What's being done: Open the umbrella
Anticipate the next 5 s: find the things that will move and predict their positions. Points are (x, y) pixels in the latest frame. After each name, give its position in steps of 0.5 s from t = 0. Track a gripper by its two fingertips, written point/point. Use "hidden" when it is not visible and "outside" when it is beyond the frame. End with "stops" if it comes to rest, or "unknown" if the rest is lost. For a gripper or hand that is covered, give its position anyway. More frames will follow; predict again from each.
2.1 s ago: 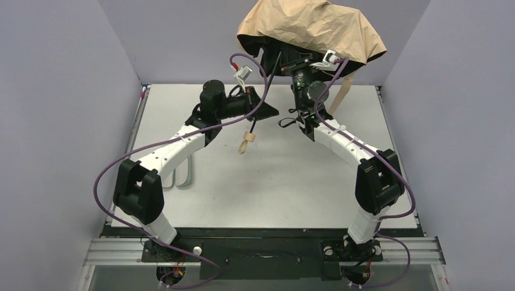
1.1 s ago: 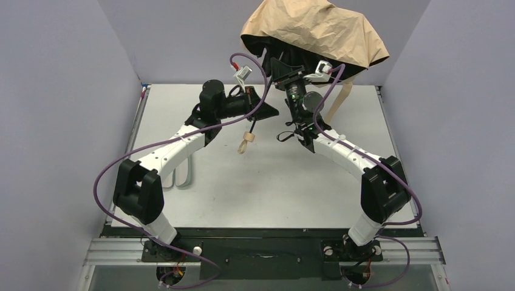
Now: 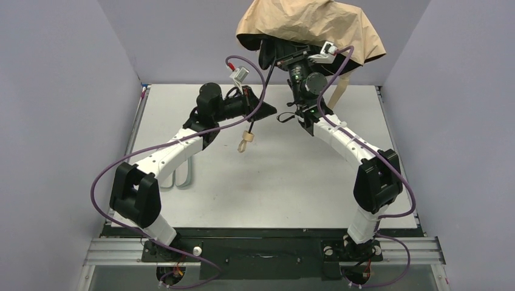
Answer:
beige umbrella with black lining: (307, 41) (295, 37) (294, 37) (290, 35) (289, 34) (306, 49) (299, 67) (295, 71) (292, 70) (290, 62) (297, 47)
robot's left gripper: (277, 111)/(277, 111) (270, 111)/(270, 111) (268, 114)/(268, 114) (267, 113)/(267, 113) (265, 114)/(268, 116) (265, 91)/(278, 116) (268, 64)/(278, 87) (269, 54)/(269, 54) (256, 50)/(256, 50) (237, 40)/(237, 40) (239, 41)/(249, 50)
robot's right gripper: (278, 36)/(278, 36) (267, 35)/(268, 36) (267, 37)/(268, 37) (265, 34)/(266, 35) (271, 32)/(272, 32) (290, 49)/(291, 49) (265, 88)/(266, 88) (266, 99)/(266, 99) (272, 100)/(273, 100) (266, 86)/(266, 86) (278, 60)/(278, 60)

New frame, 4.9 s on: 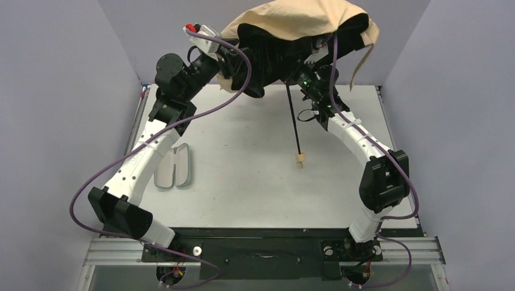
beige umbrella with black lining: (295, 48) (310, 36) (315, 26) (314, 21) (304, 18) (301, 18) (293, 38) (285, 58) (317, 48) (295, 50) (293, 48)
robot's left gripper: (239, 40)/(246, 46) (263, 93)/(273, 106) (273, 112)/(281, 119) (277, 124)/(277, 124) (270, 119)/(271, 120) (267, 120)/(268, 121) (263, 130)/(263, 132) (261, 134)/(262, 138) (263, 120)/(272, 130) (271, 112)/(278, 116) (263, 144)/(266, 146)
robot's right gripper: (273, 63)/(273, 63) (284, 44)/(285, 44) (283, 29)/(283, 29) (282, 22)/(283, 22) (280, 17)/(281, 17) (280, 19)/(281, 19) (289, 17)/(290, 18) (282, 25)/(283, 25) (294, 20)/(294, 21) (277, 35)/(277, 36) (276, 34)/(276, 35)

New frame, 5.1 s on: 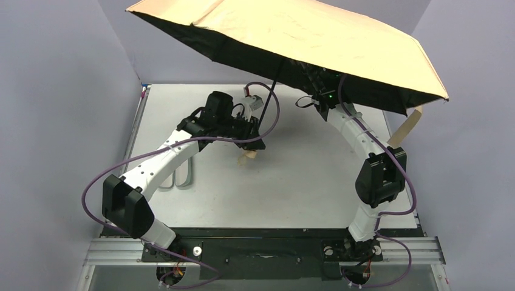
beige umbrella with black lining: (293, 47) (295, 52) (298, 56) (321, 57) (316, 55) (321, 60) (326, 64) (322, 64) (322, 65) (325, 66) (319, 67)
robot's left gripper: (263, 145)/(265, 147) (268, 135)/(271, 138) (275, 124)/(275, 124) (276, 117)/(276, 117) (273, 113)/(274, 113) (276, 116)/(276, 116) (275, 121)/(275, 121) (273, 124)/(273, 124) (266, 123)/(267, 124) (254, 140)/(255, 141) (247, 142)/(247, 142)
robot's right gripper: (276, 32)/(277, 33) (276, 40)/(276, 41) (273, 50)/(275, 54) (264, 83)/(270, 86) (290, 99)/(304, 90) (299, 85)/(309, 72) (301, 69)/(306, 61) (296, 63)/(298, 59) (293, 59)/(294, 57) (298, 54)/(299, 52) (290, 53)/(290, 50)

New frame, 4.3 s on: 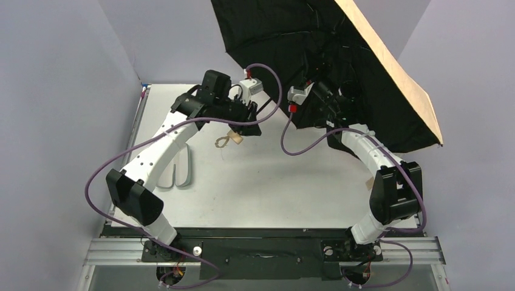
beige umbrella with black lining: (328, 66) (322, 67) (316, 68) (309, 68) (302, 64) (299, 61) (294, 59) (291, 57) (305, 63) (315, 68) (318, 73)
robot's left gripper: (258, 130)/(261, 133) (251, 141)/(251, 141) (245, 143)/(245, 144) (245, 145)/(245, 145) (244, 146)/(244, 146) (243, 145)/(243, 145) (242, 146)/(242, 146) (241, 146)/(241, 146) (250, 137)/(250, 137) (262, 143)/(262, 143) (270, 143)/(270, 143)
robot's right gripper: (301, 54)/(302, 51) (293, 52)/(294, 50) (290, 52)/(290, 50) (292, 52)/(293, 50) (291, 54)/(291, 52) (289, 51)/(290, 49) (289, 52)/(289, 50) (286, 51)/(286, 49) (305, 50)/(305, 48) (313, 63)/(317, 54) (310, 127)/(310, 114)

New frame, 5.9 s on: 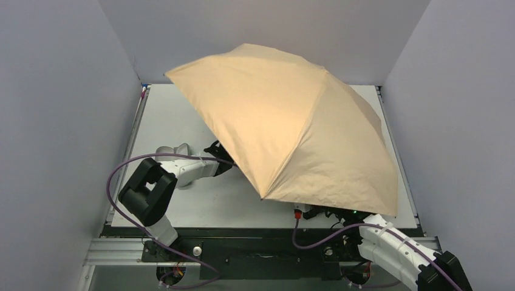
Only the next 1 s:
robot's left gripper: (266, 155)/(269, 159) (234, 160)/(247, 177) (184, 164)/(204, 179)

